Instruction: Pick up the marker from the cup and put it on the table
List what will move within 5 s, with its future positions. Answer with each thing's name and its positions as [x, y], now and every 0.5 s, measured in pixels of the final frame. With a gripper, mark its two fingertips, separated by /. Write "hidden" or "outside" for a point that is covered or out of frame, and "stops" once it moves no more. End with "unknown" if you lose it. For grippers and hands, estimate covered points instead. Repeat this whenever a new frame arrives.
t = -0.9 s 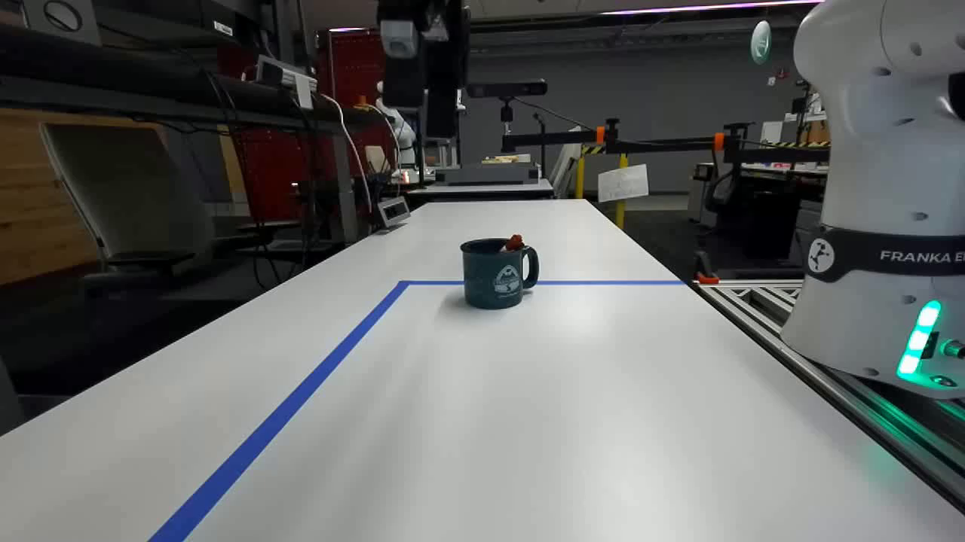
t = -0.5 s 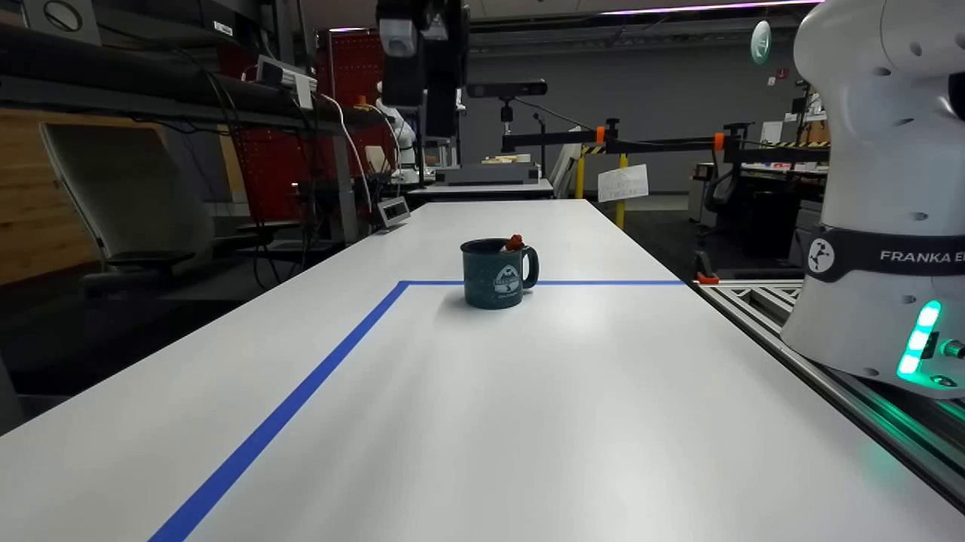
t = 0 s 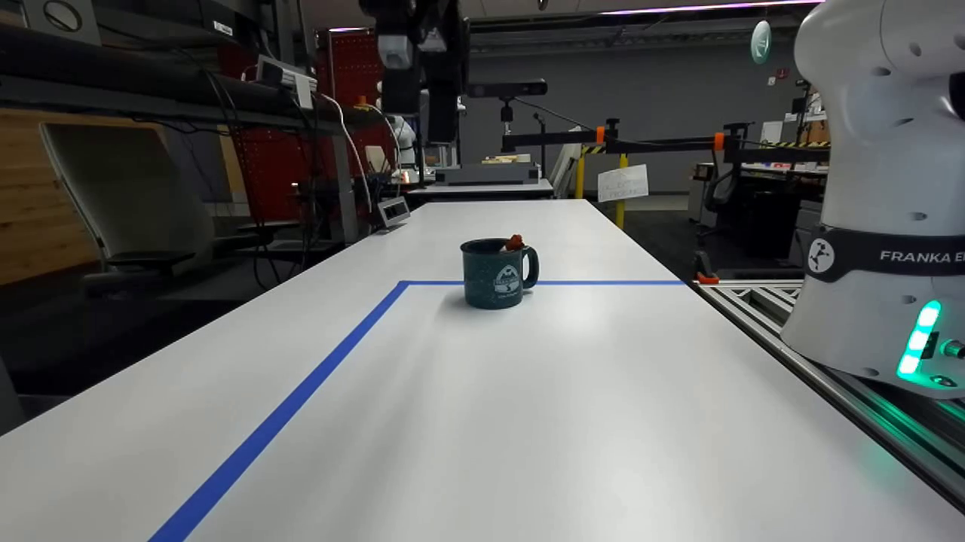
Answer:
gripper: [440, 143]/[405, 119] [463, 159]/[420, 140] [483, 192]/[432, 174] [483, 209]/[436, 200] [484, 199]/[445, 199] [503, 221]/[468, 228] [510, 222]/[481, 237] [510, 223]/[480, 237] [509, 221]/[479, 234] [507, 232]/[481, 246] [501, 243]/[485, 252]

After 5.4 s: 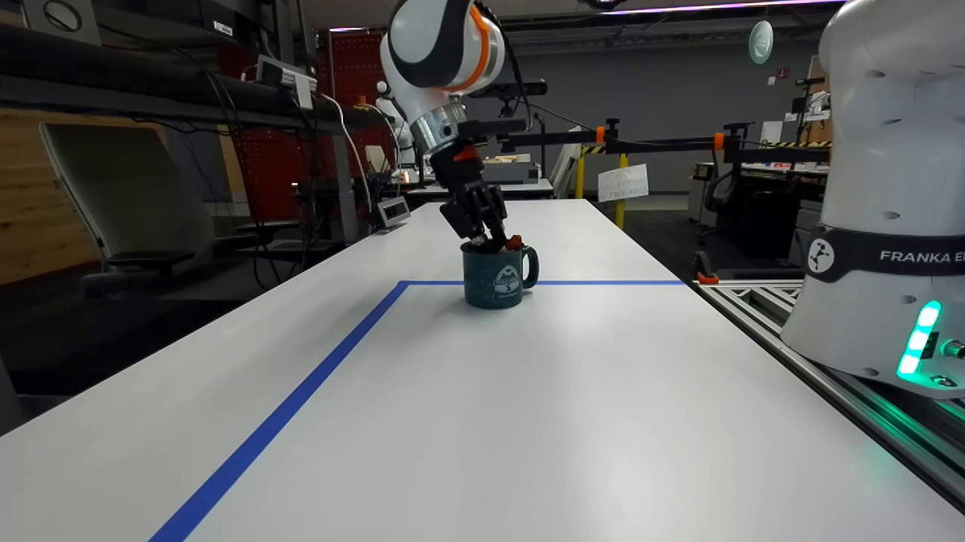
orange-capped marker: [495, 267] [494, 266] [492, 260] [483, 238] [475, 215] [475, 233] [480, 277] [485, 321] [488, 346] [488, 353] [488, 354]
gripper: [504, 248]/[491, 257] [507, 257]/[499, 263] [506, 253]/[501, 257] [514, 210]/[510, 212] [492, 197]/[489, 198] [472, 240]/[470, 242] [480, 295]/[479, 299] [492, 320]/[493, 326] [498, 298]/[501, 317] [527, 250]/[521, 270] [530, 226]/[524, 241]

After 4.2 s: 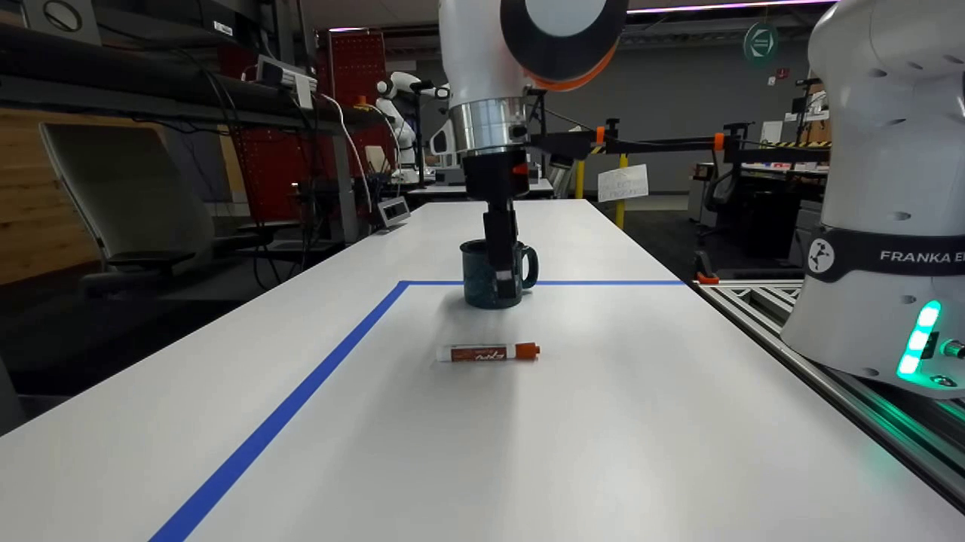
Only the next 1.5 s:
gripper: [509, 276]/[508, 298] [533, 238]/[527, 255] [529, 220]/[524, 234] [531, 217]/[526, 231]

